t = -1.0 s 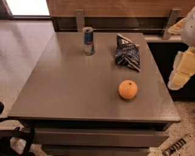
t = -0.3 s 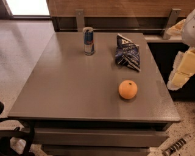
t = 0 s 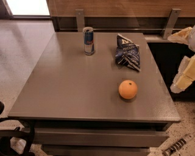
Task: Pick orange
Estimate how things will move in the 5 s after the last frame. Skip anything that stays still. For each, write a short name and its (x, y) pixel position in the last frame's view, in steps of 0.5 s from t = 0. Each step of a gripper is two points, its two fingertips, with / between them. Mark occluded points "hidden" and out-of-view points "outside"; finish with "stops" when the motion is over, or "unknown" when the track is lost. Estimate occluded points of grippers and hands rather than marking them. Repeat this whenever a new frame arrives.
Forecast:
robot gripper: (169, 38)/(174, 90) (165, 45)/(170, 95) (159, 50)/(160, 100) (155, 50)/(153, 101) (153, 50)/(149, 101) (152, 53)/(146, 102) (149, 58)/(142, 105) (142, 64)/(136, 107) (137, 72)/(133, 113) (131, 79)/(127, 108) (130, 81)/(126, 105)

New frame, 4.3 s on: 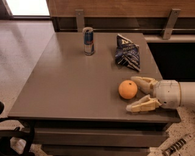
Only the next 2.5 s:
orange: (128, 90) (127, 90) (126, 91) (126, 89) (127, 84) (128, 80)
robot gripper: (132, 79)/(128, 108) (130, 80)/(126, 106) (129, 82)/(125, 103) (128, 81)/(125, 99) (129, 75)/(126, 94) (130, 71)/(126, 91)

